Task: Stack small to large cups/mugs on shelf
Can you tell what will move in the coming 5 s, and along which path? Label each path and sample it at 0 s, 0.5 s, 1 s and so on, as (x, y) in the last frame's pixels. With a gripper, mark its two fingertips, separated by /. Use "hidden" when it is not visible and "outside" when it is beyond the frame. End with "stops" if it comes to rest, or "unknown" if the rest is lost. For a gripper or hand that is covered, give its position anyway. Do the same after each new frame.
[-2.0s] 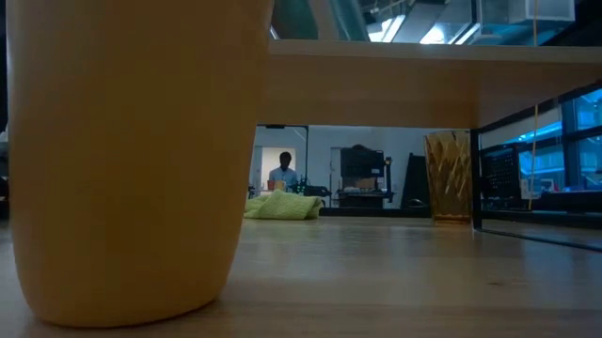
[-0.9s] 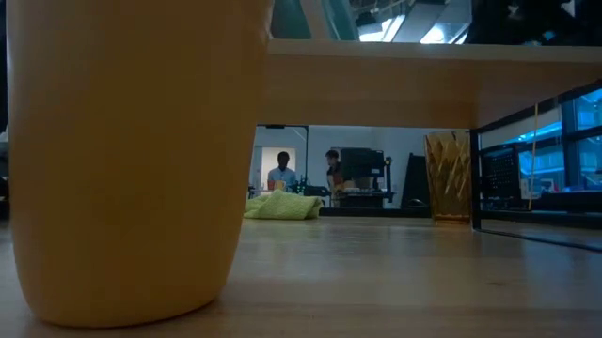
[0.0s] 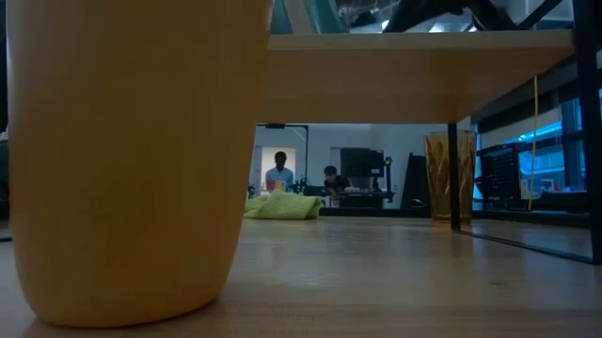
teal mug: (308, 16) (306, 16) (305, 16) (305, 16) (307, 16) (308, 16) (302, 16) (293, 16) (288, 16) stops
right gripper: (378, 43)/(503, 43) (352, 25)/(463, 22) (357, 51)/(428, 49) (340, 52)/(394, 52) (334, 54)/(375, 54) (335, 54)/(373, 54) (332, 54)/(371, 54) (327, 53)/(366, 54) (327, 52)/(363, 54) (316, 52)/(352, 54) (316, 53)/(350, 54)

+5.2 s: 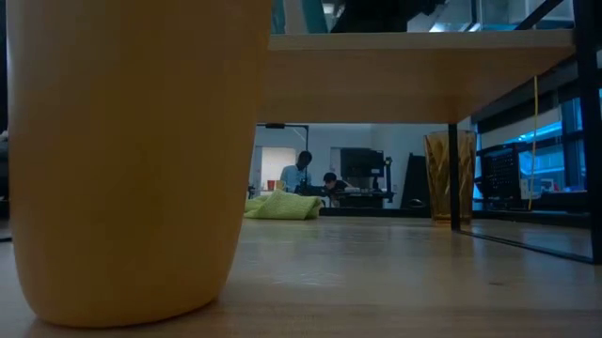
teal mug: (286, 16) (283, 16) (282, 16) (282, 16) (279, 16) (278, 16) (277, 16) (276, 16) stops

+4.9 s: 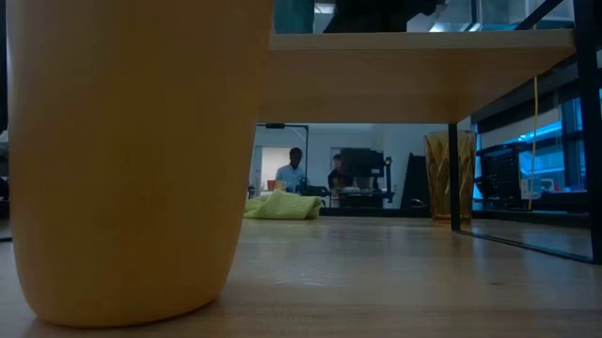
right gripper: (309, 53)/(345, 54) (296, 49)/(332, 53) (295, 49)/(331, 53) (294, 49)/(330, 53) (294, 49)/(332, 52) (296, 48)/(336, 52) (296, 48)/(339, 52) outside outside outside outside

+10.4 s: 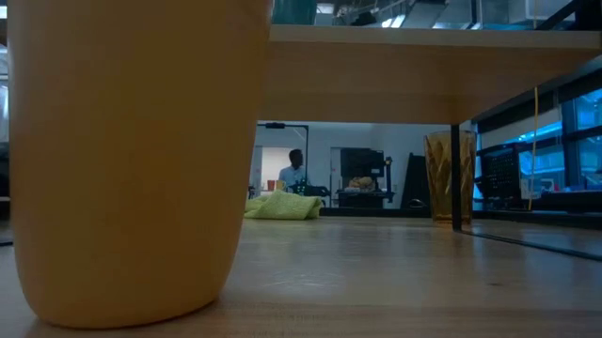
yellow mug: (134, 150) (134, 150) (134, 150) (134, 150) (130, 151) (122, 153) hidden hidden hidden hidden (389, 9)

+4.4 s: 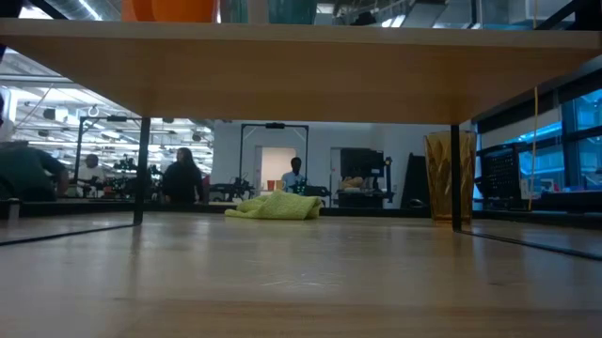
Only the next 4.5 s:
yellow mug: hidden (389, 8) (387, 10) (395, 10) (394, 11) (390, 11) (390, 11) (384, 11) (374, 11) (388, 11)

